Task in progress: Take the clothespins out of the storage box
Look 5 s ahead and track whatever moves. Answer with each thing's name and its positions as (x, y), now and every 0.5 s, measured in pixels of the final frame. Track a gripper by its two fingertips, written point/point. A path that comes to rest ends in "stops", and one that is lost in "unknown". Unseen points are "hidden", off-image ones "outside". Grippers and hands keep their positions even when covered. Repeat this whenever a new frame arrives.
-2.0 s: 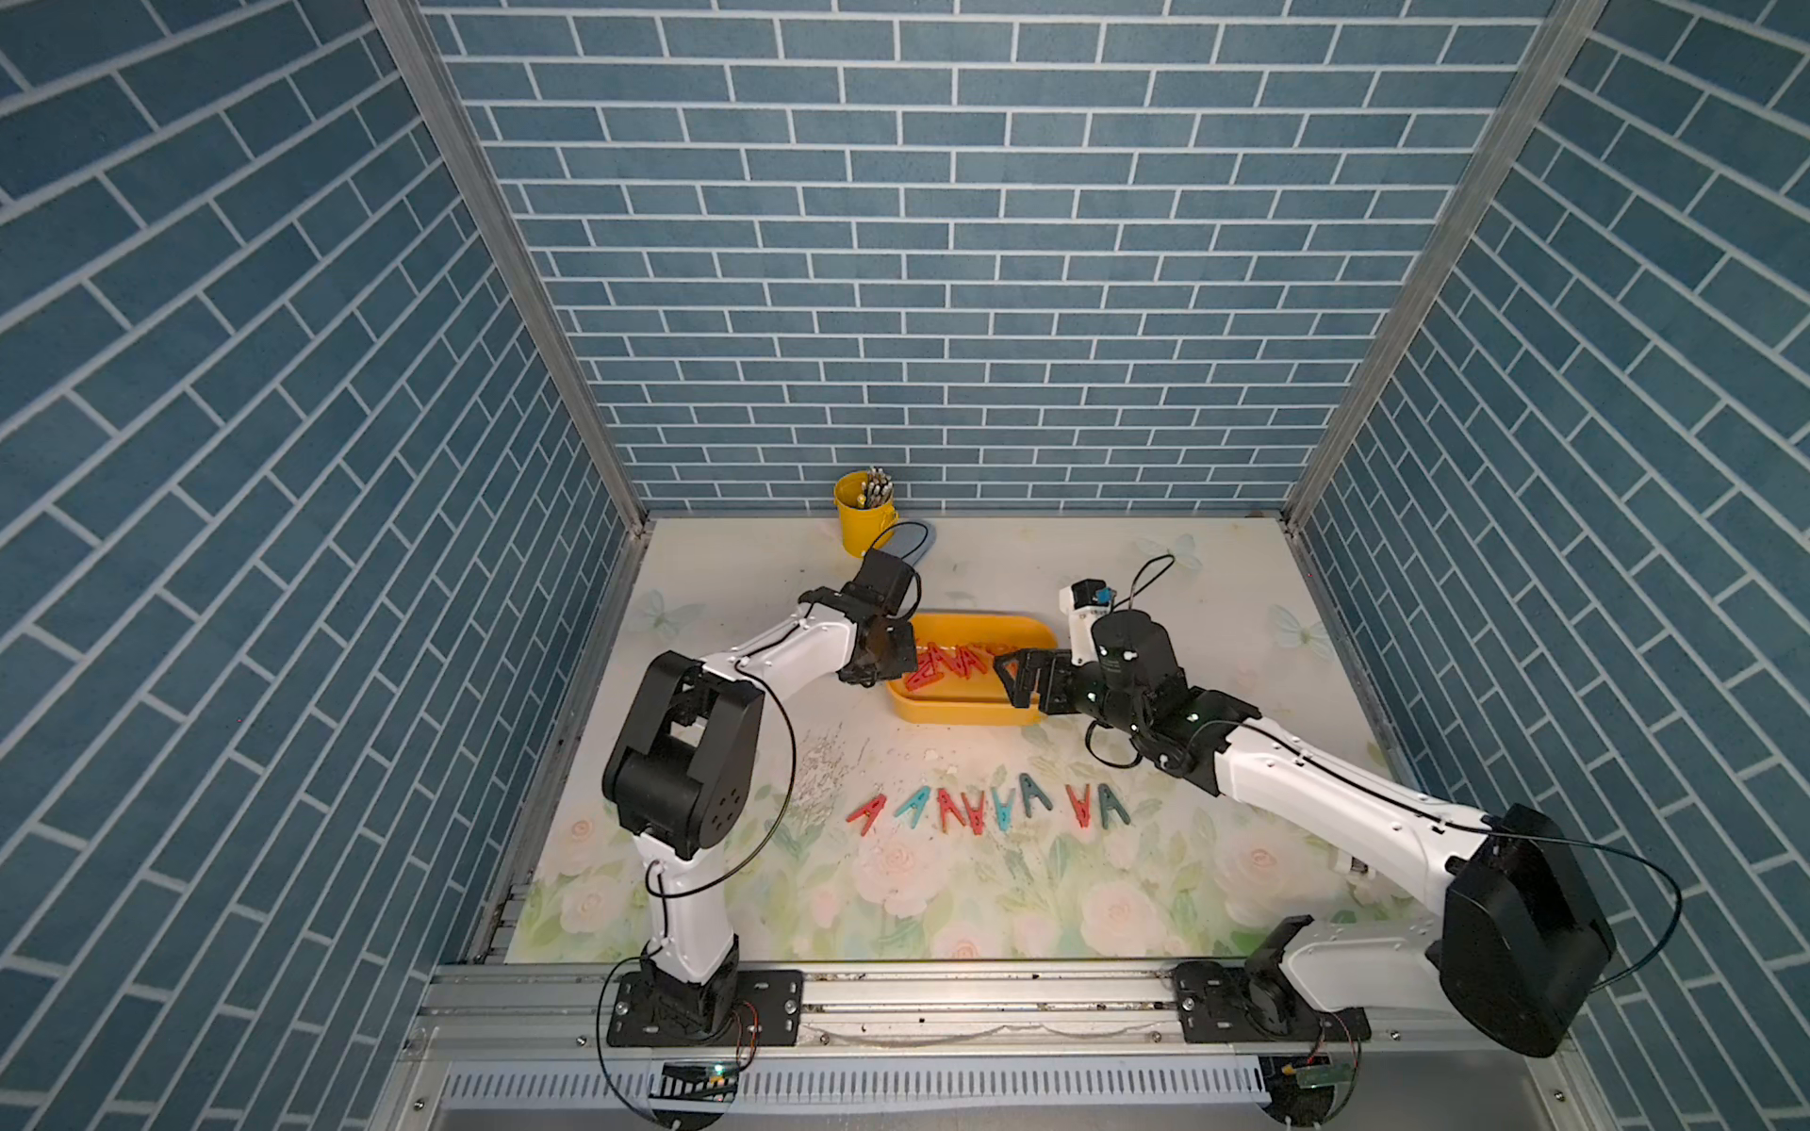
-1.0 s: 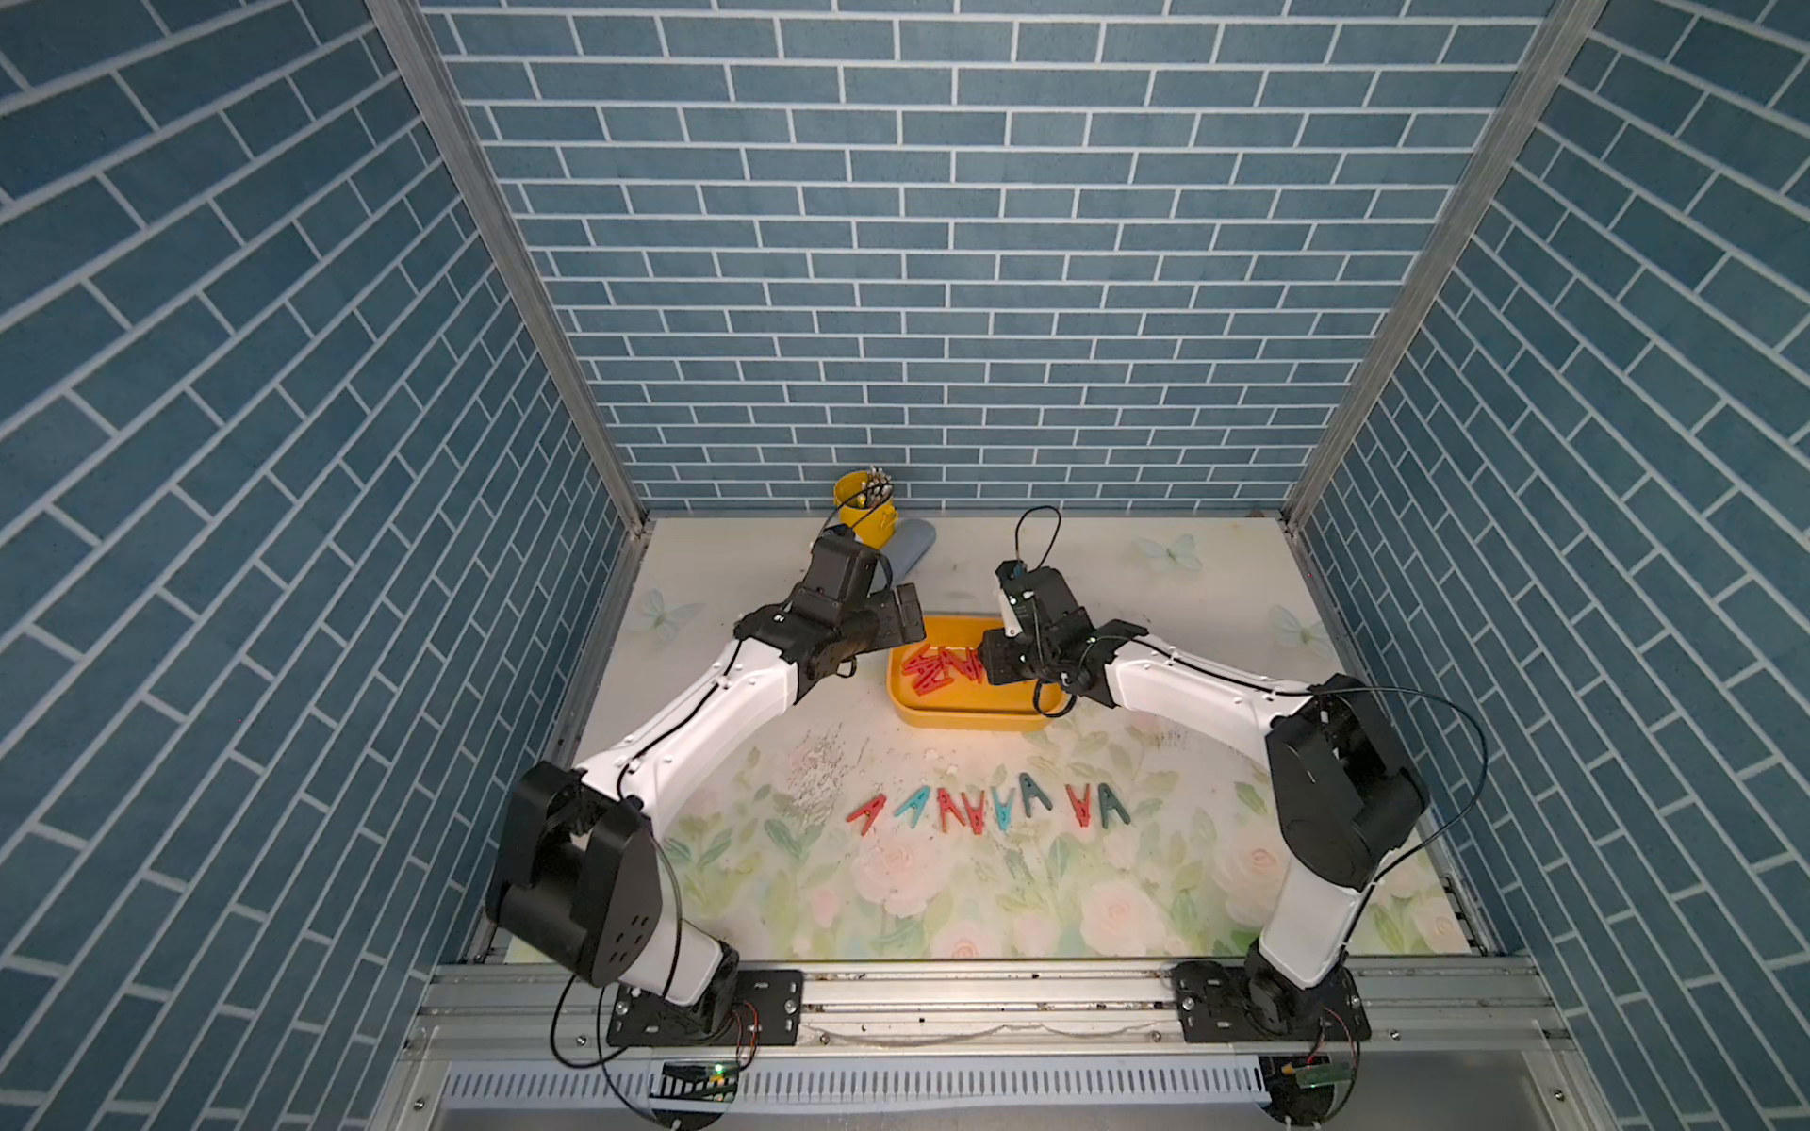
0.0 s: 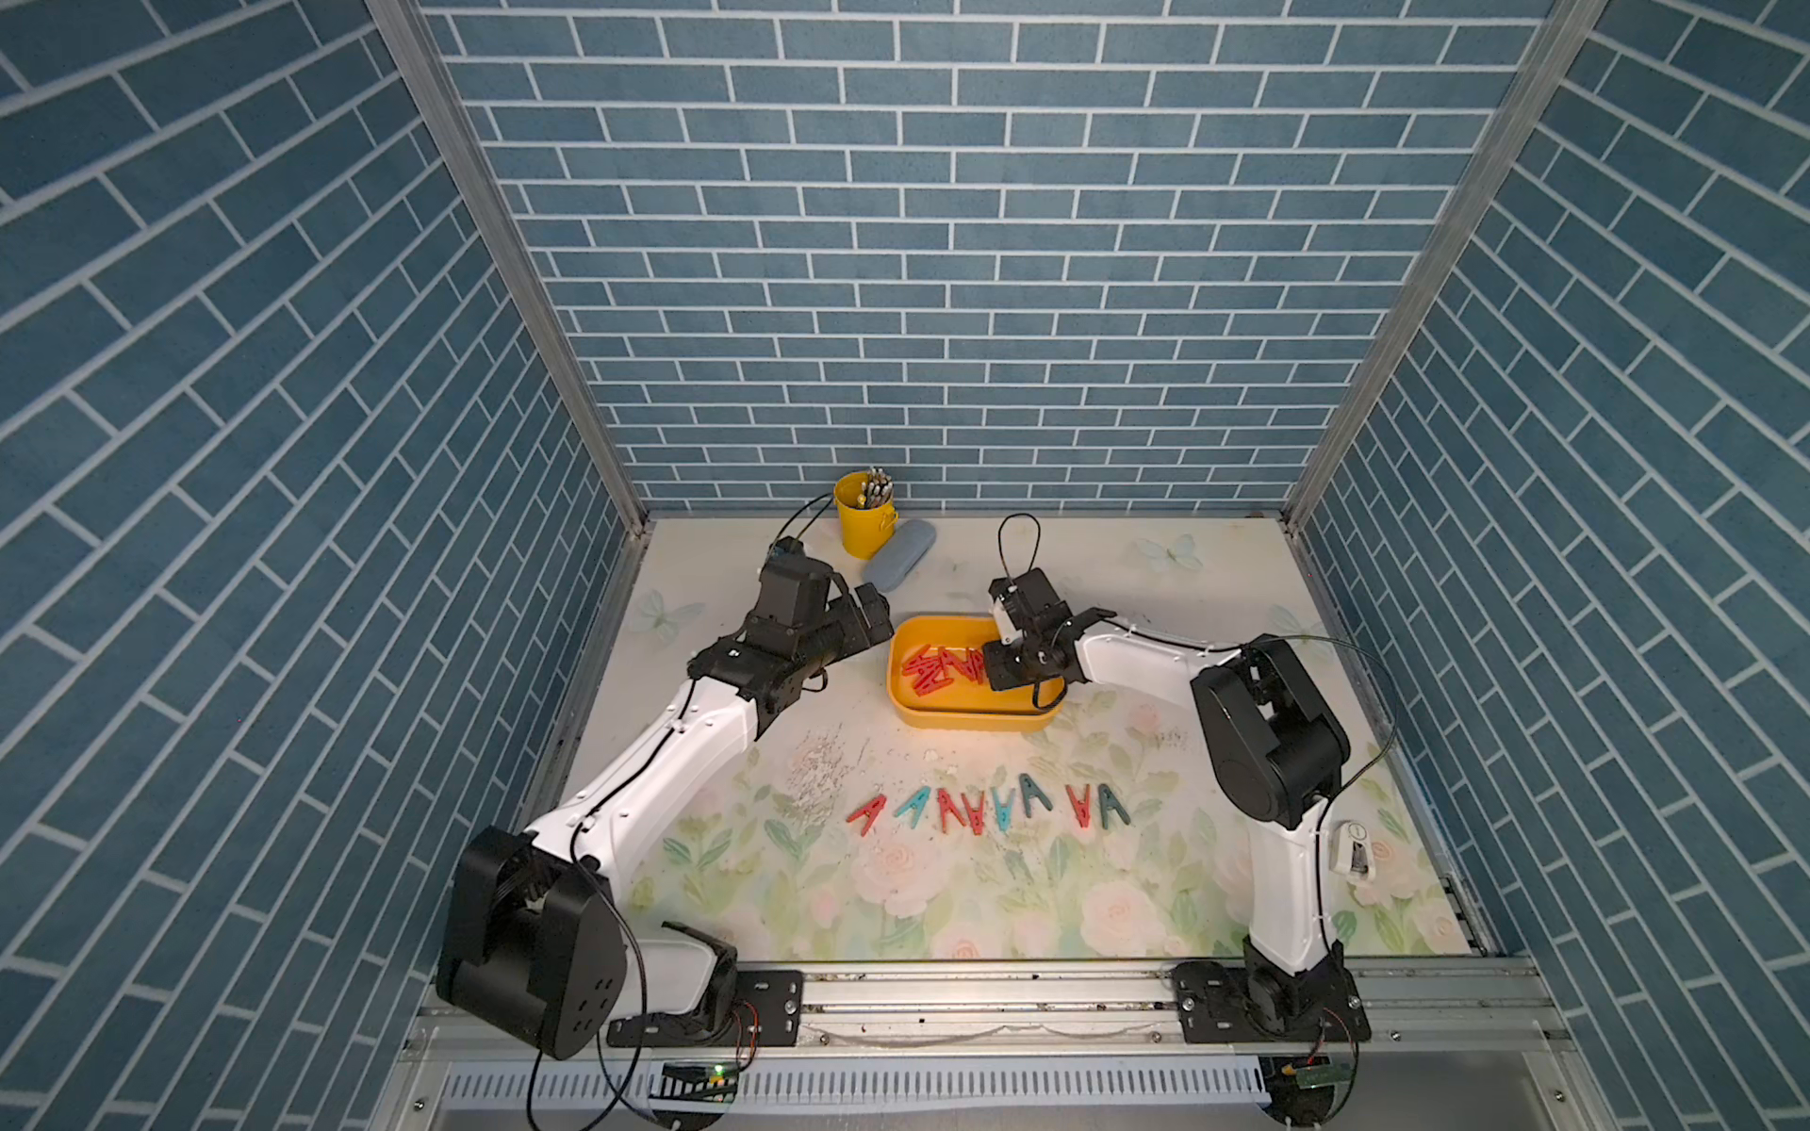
red clothespin: (973, 664) (973, 664) (976, 667) (1001, 735) (1020, 839) (1024, 860) stops
robot's left gripper: (823, 629)/(886, 603) (828, 631)/(890, 606) (830, 648)/(893, 626) (838, 666)/(900, 649) (841, 674)/(903, 659) (840, 681)/(902, 666) (850, 689)/(912, 675) (912, 667)/(961, 661) (961, 662)/(985, 661) stops
robot's right gripper: (985, 671)/(999, 668) (984, 672)/(987, 671) (985, 667)/(989, 666) (1008, 741)/(1012, 740) (1031, 851)/(1035, 851) (1032, 873)/(1036, 872) (1022, 862)/(1048, 861) (1010, 765)/(1070, 768) (1035, 716)/(1104, 722) (1043, 705)/(1110, 712) (1044, 703)/(1111, 709)

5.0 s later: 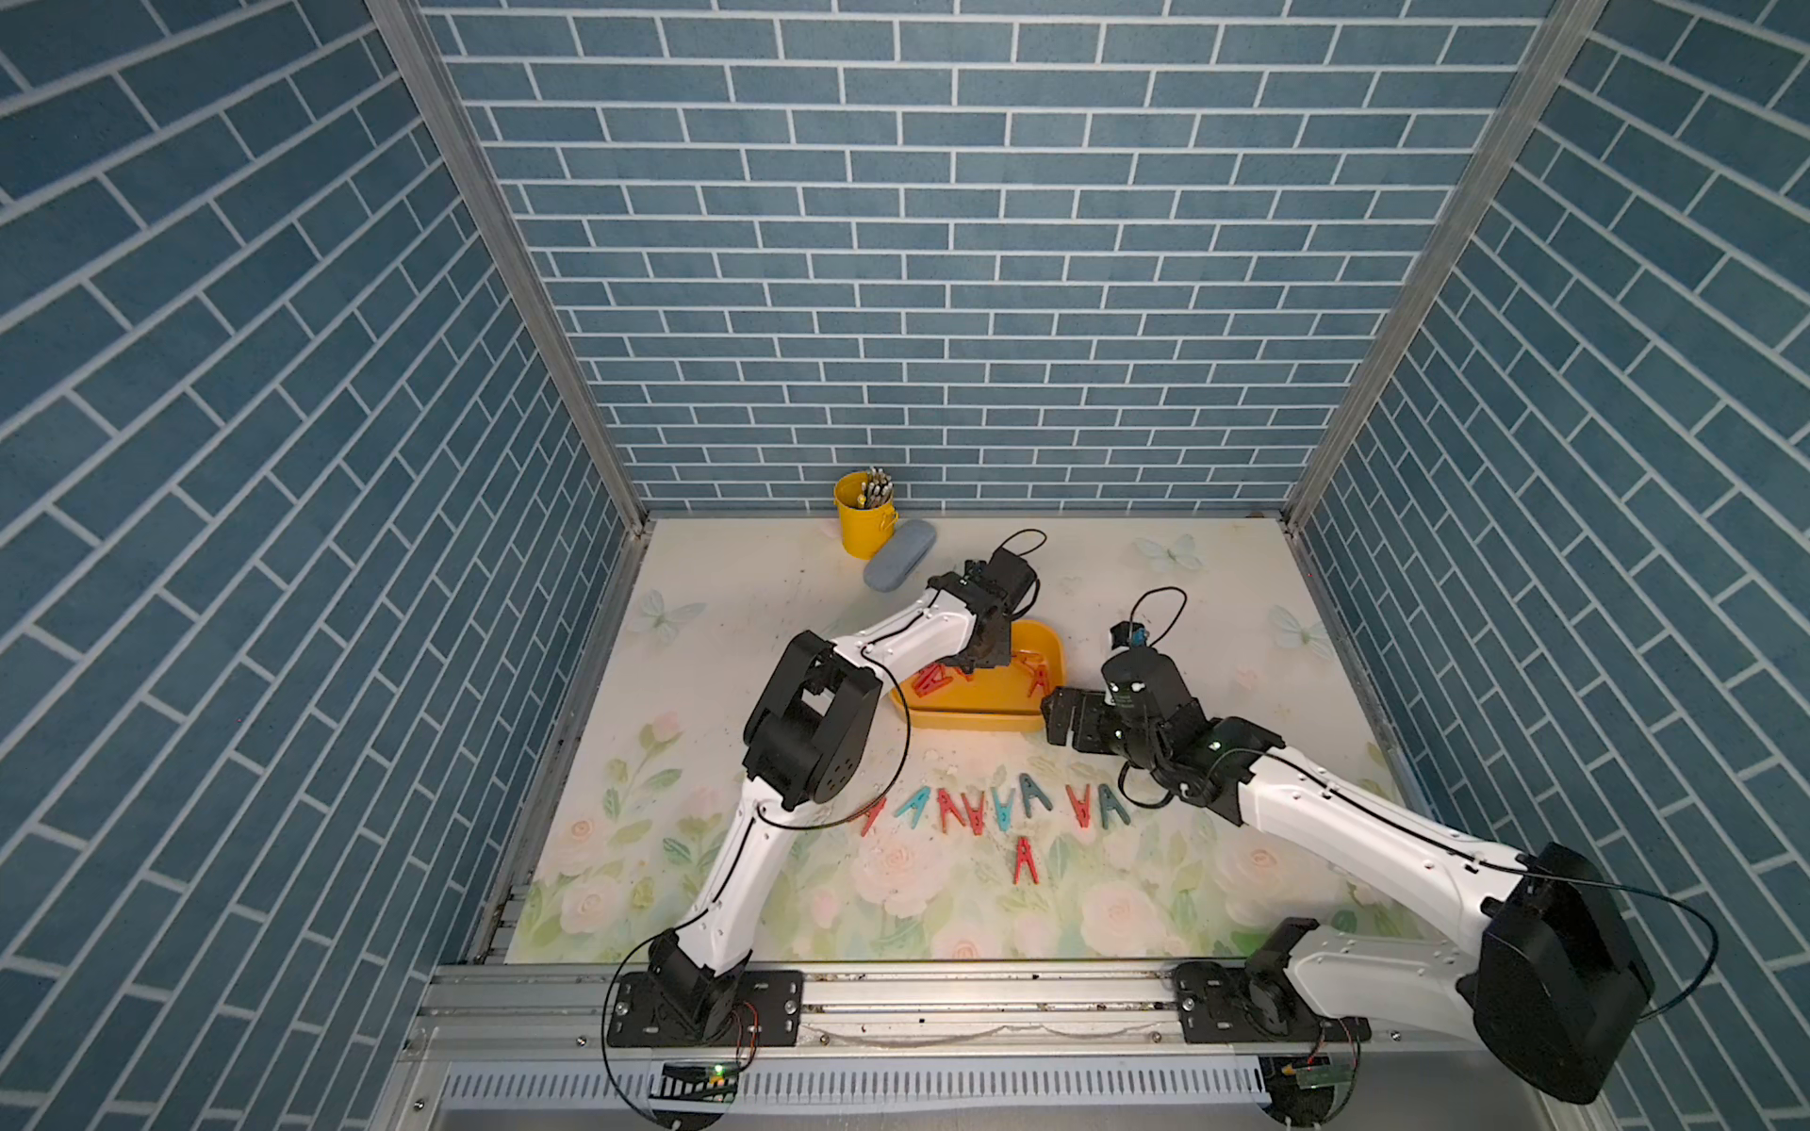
red clothespin: (959, 667) (959, 667) (959, 667) hidden hidden hidden hidden hidden hidden hidden (987, 888)
robot's left gripper: (966, 653)/(979, 653) (963, 651)/(977, 652) (959, 642)/(975, 643) (960, 656)/(973, 656) (967, 655)/(971, 655) (985, 663)/(990, 663) (998, 783)/(1004, 783) (1005, 858)/(1010, 858) (998, 868)/(1006, 869) (987, 854)/(1023, 859) (940, 747)/(1014, 745)
robot's right gripper: (1045, 703)/(1111, 709) (1041, 704)/(1107, 711) (1039, 707)/(1104, 713) (1038, 707)/(1103, 713) (1034, 708)/(1099, 714) (1029, 722)/(1089, 724) (1051, 760)/(1107, 759) (1062, 777)/(1117, 780) (1064, 782)/(1119, 785) (1061, 782)/(1116, 786) (1037, 737)/(1095, 742)

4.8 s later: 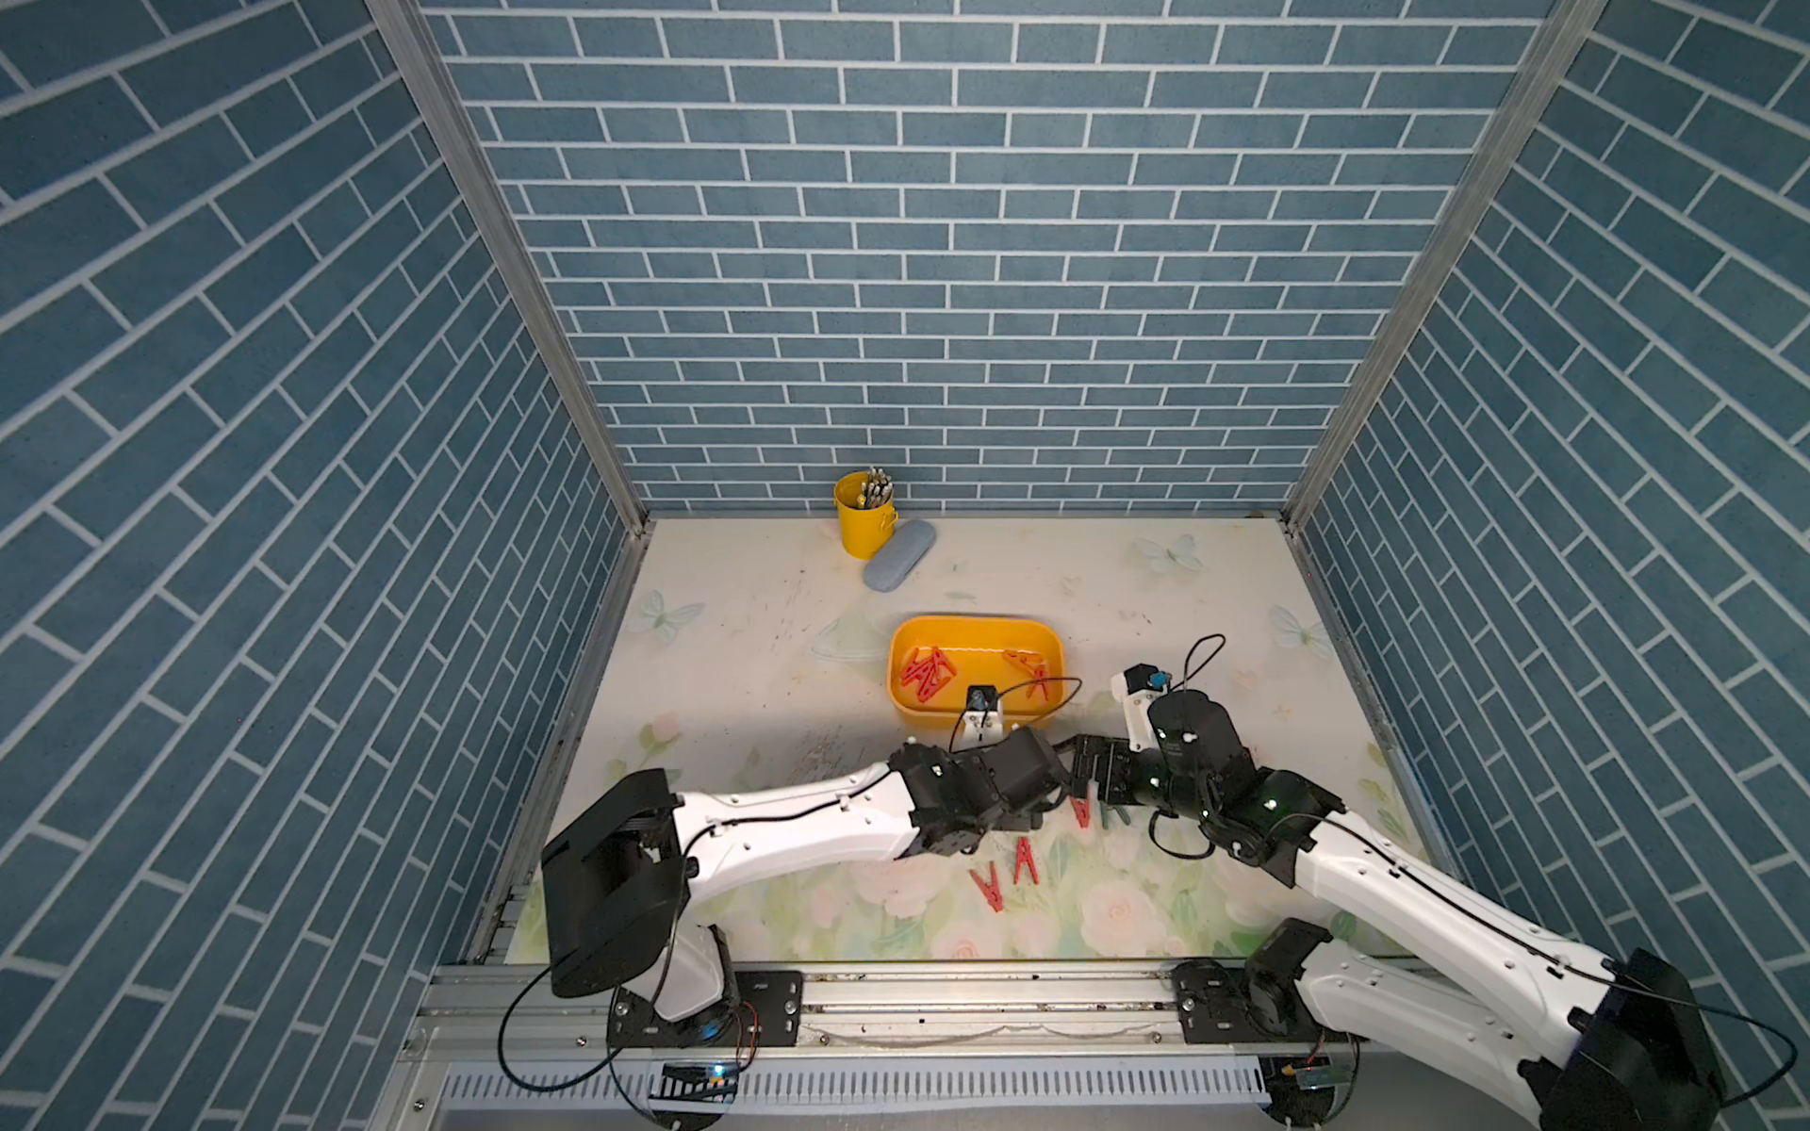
robot's left gripper: (970, 784)/(1029, 786) (895, 706)/(966, 695) (863, 672)/(932, 655) (840, 662)/(905, 641) (824, 662)/(889, 639) (824, 669)/(889, 647) (845, 672)/(906, 652) (868, 677)/(929, 662) (884, 688)/(948, 675) (886, 693)/(951, 681) (891, 700)/(958, 689)
robot's right gripper: (1047, 753)/(1104, 758) (1014, 701)/(1072, 700) (983, 660)/(1005, 656) (945, 655)/(961, 651) (940, 669)/(953, 665) (956, 671)/(958, 670) (986, 684)/(989, 683) (1024, 780)/(1027, 779) (1058, 859)/(1061, 858) (1061, 870)/(1071, 868) (1054, 858)/(1077, 855)

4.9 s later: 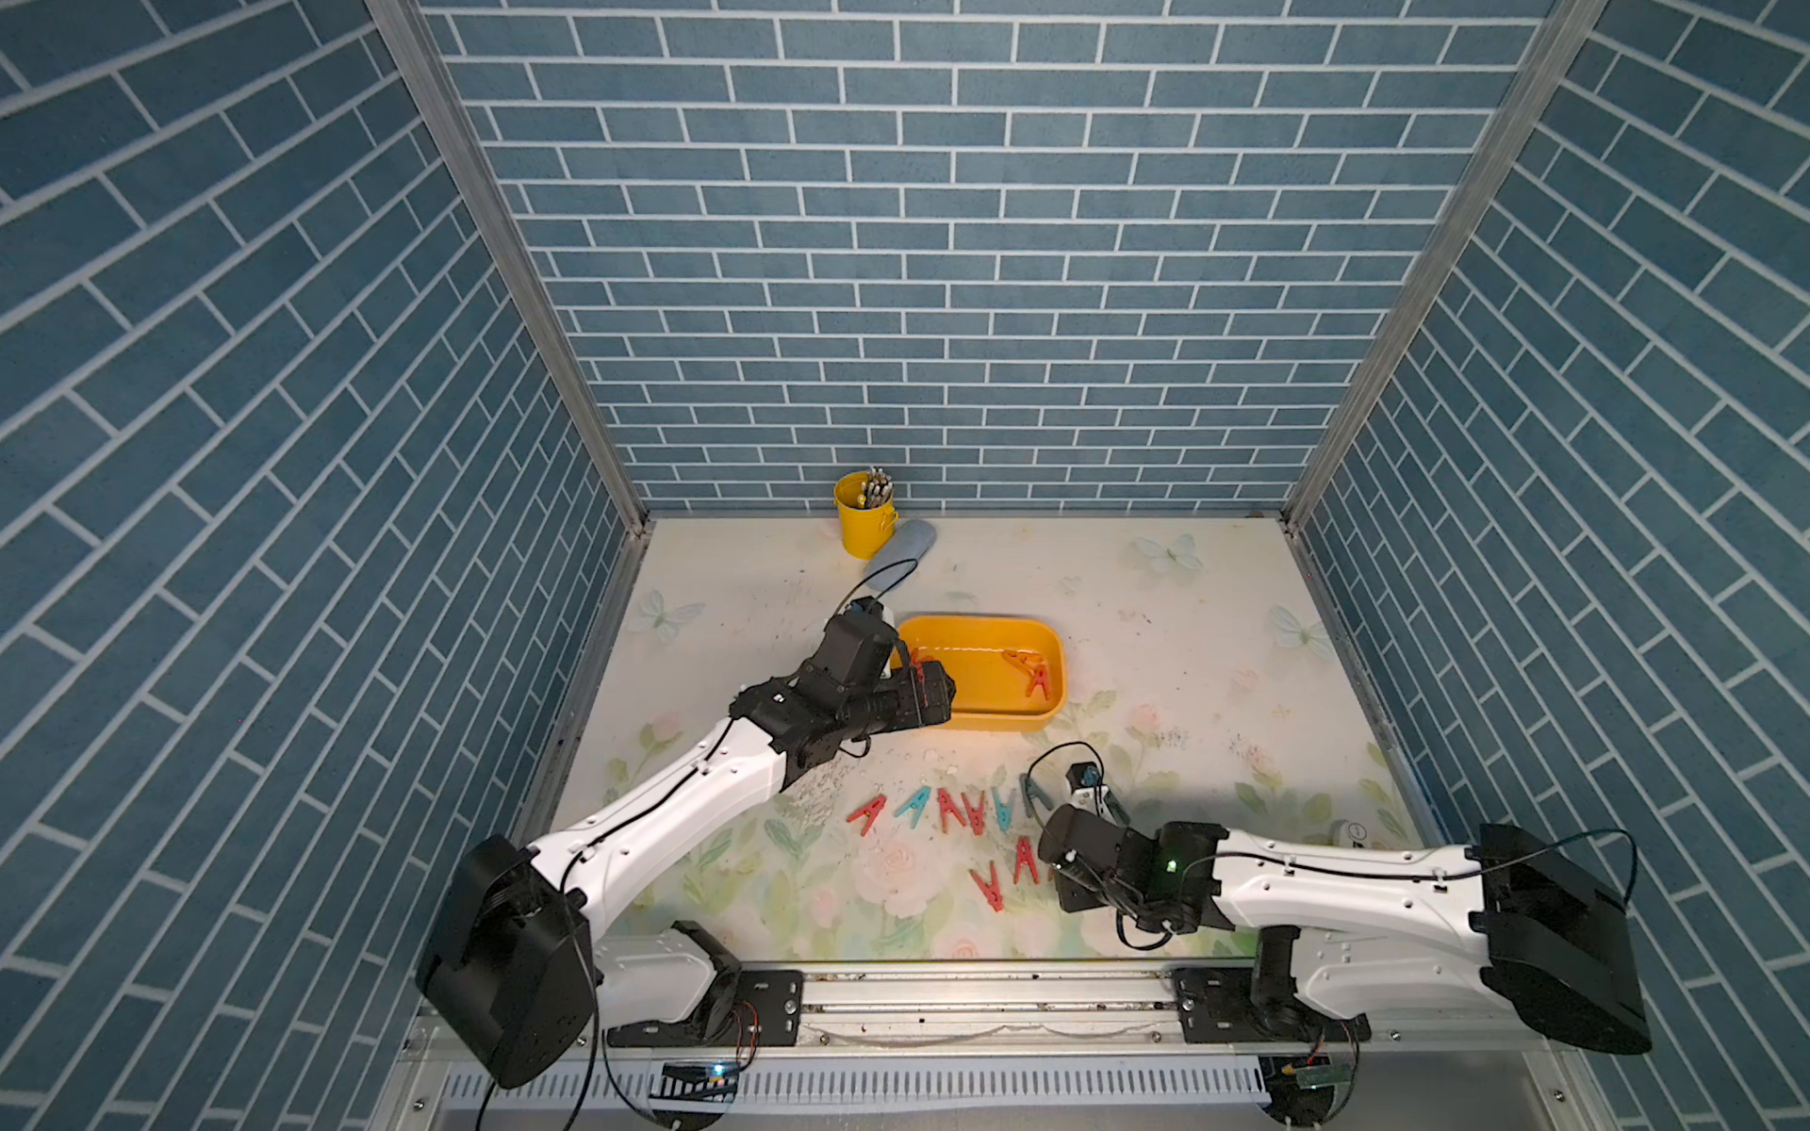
red clothespin: hidden hidden (931, 684) (931, 684) (933, 684) (941, 681) (949, 684) (940, 774) (940, 861) (945, 879) (945, 879)
robot's left gripper: (888, 700)/(954, 688) (910, 680)/(969, 674) (939, 658)/(966, 659) (932, 668)/(952, 671) (933, 675)/(948, 677) (946, 663)/(951, 663) (951, 648)/(955, 648) (936, 750)/(941, 749) (929, 845)/(934, 844) (928, 862)/(947, 859) (909, 835)/(972, 825)
robot's right gripper: (1059, 866)/(1078, 863) (1033, 796)/(1078, 792) (1013, 711)/(1084, 707) (1019, 694)/(1086, 690) (1018, 694)/(1084, 691) (1016, 693)/(1082, 690) (1009, 694)/(1073, 691) (1007, 715)/(1066, 709) (1002, 745)/(1059, 732) (1001, 764)/(1060, 749) (1008, 760)/(1069, 746)

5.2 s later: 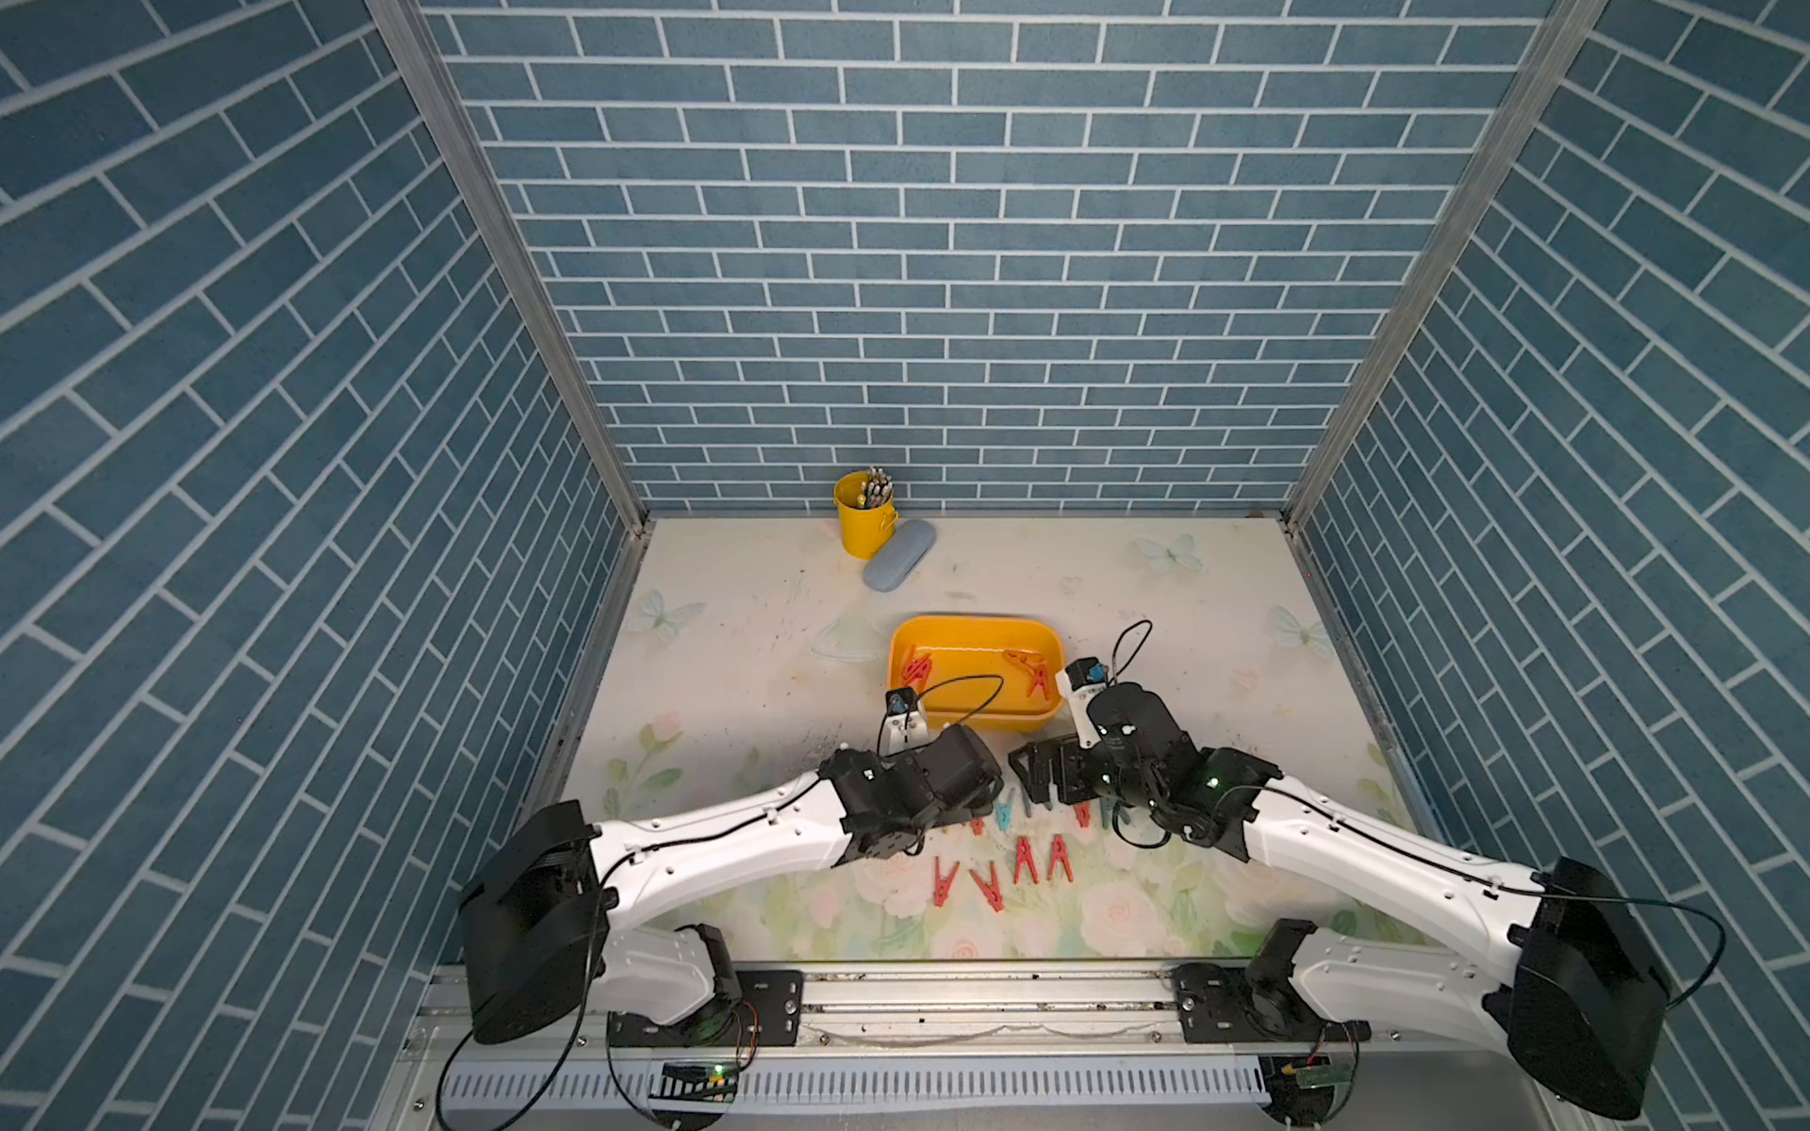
robot's left gripper: (901, 792)/(975, 777) (889, 694)/(954, 682) (923, 647)/(941, 647) (924, 649)/(938, 650) (921, 654)/(936, 656) (926, 655)/(932, 656) (935, 637)/(941, 637) (924, 706)/(930, 706) (921, 816)/(928, 815) (913, 868)/(921, 867) (895, 849)/(939, 848)
robot's right gripper: (1010, 759)/(1073, 745) (1012, 717)/(1075, 709) (1012, 693)/(1073, 686) (1014, 686)/(1075, 681) (1015, 688)/(1076, 684) (1012, 689)/(1072, 685) (1005, 687)/(1063, 682) (1001, 703)/(1055, 696) (996, 728)/(1048, 719) (998, 736)/(1053, 728) (999, 708)/(1056, 701)

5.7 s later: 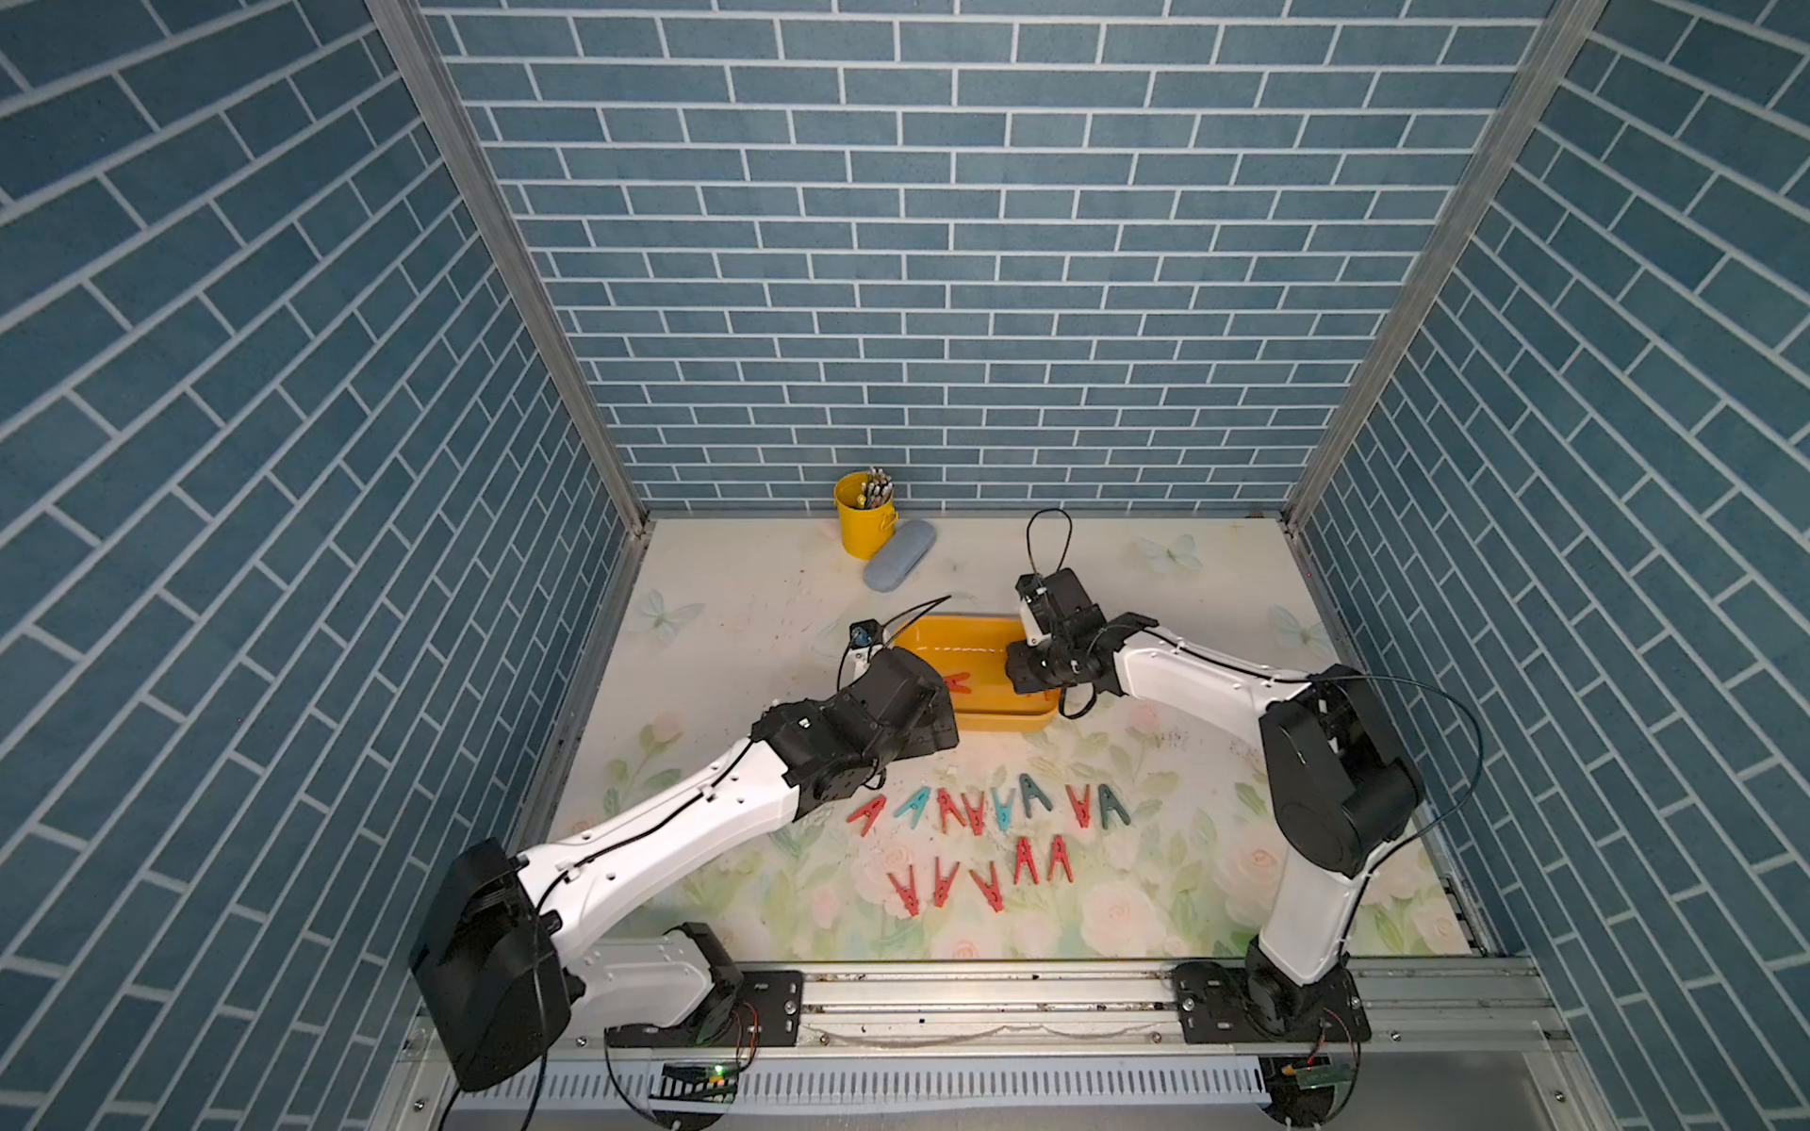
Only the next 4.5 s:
robot's right gripper: (1007, 669)/(1032, 665) (1008, 668)/(1031, 663) (1008, 668)/(1029, 663) (1006, 666)/(1026, 662) (998, 663)/(1022, 656) (999, 658)/(1024, 650) (1006, 669)/(1029, 661) (1014, 669)/(1018, 667) (1011, 663)/(1015, 662) (1029, 743)/(1033, 741)

